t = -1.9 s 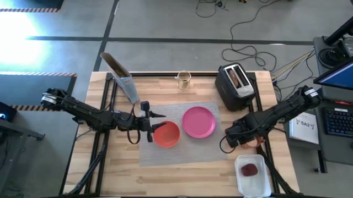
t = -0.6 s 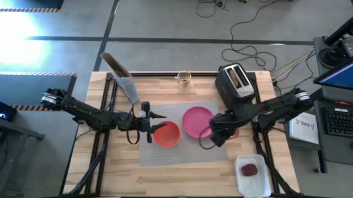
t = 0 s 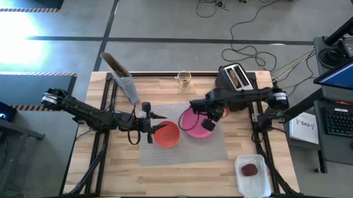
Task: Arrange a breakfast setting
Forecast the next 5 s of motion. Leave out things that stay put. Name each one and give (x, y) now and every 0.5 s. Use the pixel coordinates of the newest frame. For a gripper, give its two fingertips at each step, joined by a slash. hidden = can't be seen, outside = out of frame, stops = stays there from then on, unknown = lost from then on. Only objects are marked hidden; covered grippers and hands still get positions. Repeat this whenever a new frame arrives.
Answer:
translucent orange cup: (221, 111) hidden hidden hidden hidden hidden hidden (174, 108) stops
robot's left gripper: (167, 118)/(167, 124) (163, 116)/(163, 121) (155, 104)/(157, 109) (151, 101)/(154, 106) stops
robot's right gripper: (216, 117)/(216, 117) (205, 114)/(205, 114) (191, 108)/(191, 108) (184, 105)/(184, 105) (182, 111)/(182, 111) (179, 111)/(179, 111) (180, 112)/(179, 110) (180, 111)/(179, 108) (192, 112)/(193, 110) (208, 122)/(209, 120) (210, 118)/(211, 116)

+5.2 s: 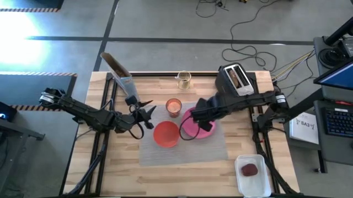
robot's left gripper: (153, 101)/(156, 105) (153, 101)/(156, 105) (155, 98)/(158, 103) (152, 100)/(156, 102) (156, 102)/(160, 104) (157, 100)/(162, 103) (157, 104)/(161, 106) (159, 104)/(162, 107) (159, 101)/(163, 103) (154, 99)/(158, 101) (143, 101)/(148, 102)
robot's right gripper: (211, 112)/(212, 110) (222, 117)/(224, 116) (215, 121)/(216, 119) (223, 112)/(224, 110) (234, 96)/(235, 94) (225, 107)/(226, 105) stops

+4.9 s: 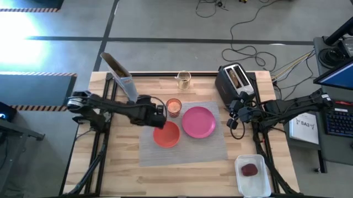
light blue cereal box: (122, 79) (122, 79) (122, 79) (122, 79) (122, 78) (122, 77) (120, 77) (120, 77) (120, 79) (122, 84) (126, 89)
robot's left gripper: (145, 101)/(150, 102) (139, 104)/(144, 102) (134, 104)/(139, 102) (130, 103)/(142, 97) (127, 97)/(139, 91) (125, 91)/(137, 85) (120, 89)/(131, 84) (123, 87)/(128, 85) (124, 90)/(130, 88) (126, 97)/(132, 95) (128, 105)/(134, 105)

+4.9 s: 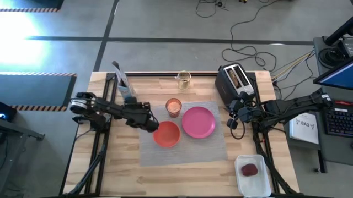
light blue cereal box: (125, 88) (130, 93) (132, 95) (135, 95) (136, 97) (139, 113) (130, 129) (131, 143) (135, 156) (133, 162) (134, 159)
robot's left gripper: (128, 104)/(134, 103) (130, 110)/(136, 110) (131, 109)/(137, 109) (131, 107)/(137, 108) (130, 107)/(135, 109) (130, 120)/(135, 124) (122, 134)/(127, 138) (124, 148)/(128, 153) (129, 161)/(131, 167) (125, 162)/(128, 168) (130, 157)/(133, 162)

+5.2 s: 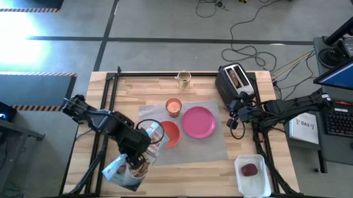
light blue cereal box: (135, 158) (137, 157) (140, 155) (140, 155) (141, 155) (141, 152) (142, 150) (143, 149) stops
robot's left gripper: (132, 155)/(135, 160) (133, 154)/(136, 159) (136, 150)/(140, 154) (139, 145)/(144, 147) (137, 147)/(142, 149) (137, 144)/(141, 147) (139, 139)/(145, 141) stops

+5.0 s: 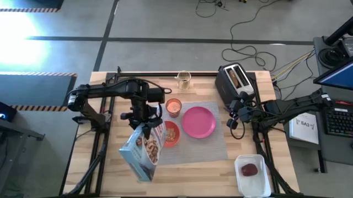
light blue cereal box: (144, 148) (144, 148) (144, 149) (143, 150) (140, 155) (137, 159) stops
robot's left gripper: (141, 138)/(147, 139) (141, 139)/(146, 140) (141, 139)/(146, 141) (140, 141)/(145, 143) (134, 149)/(139, 152) (134, 150)/(139, 154) (134, 150)/(139, 155) (135, 148)/(140, 153) (137, 140)/(141, 145) (138, 138)/(142, 143) (139, 135)/(143, 140)

